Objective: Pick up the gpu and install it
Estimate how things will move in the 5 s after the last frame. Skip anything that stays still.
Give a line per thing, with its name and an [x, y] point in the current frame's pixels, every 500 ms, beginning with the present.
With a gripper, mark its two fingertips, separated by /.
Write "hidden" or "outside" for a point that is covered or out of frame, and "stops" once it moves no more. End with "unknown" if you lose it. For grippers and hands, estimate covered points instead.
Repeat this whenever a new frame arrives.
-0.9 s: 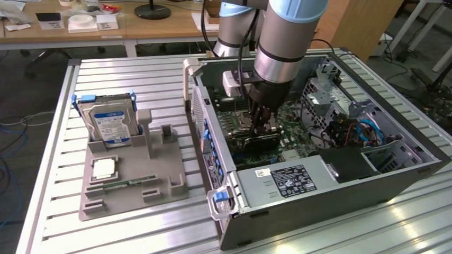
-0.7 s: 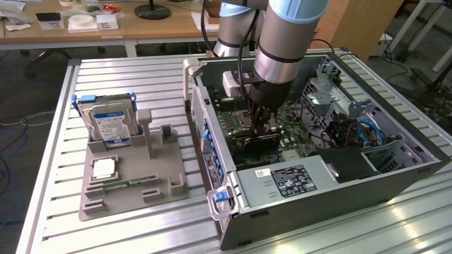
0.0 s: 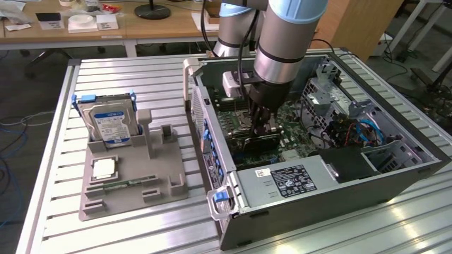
gripper: [254, 136]/[254, 136] [254, 136]/[254, 136] [254, 137]/[254, 137] [254, 137]/[254, 137] [253, 137]/[253, 137] [253, 137]/[253, 138] [253, 137]/[253, 137] [254, 134]/[255, 134] [256, 129]/[256, 130] [257, 125]/[257, 126] [257, 125]/[257, 125]

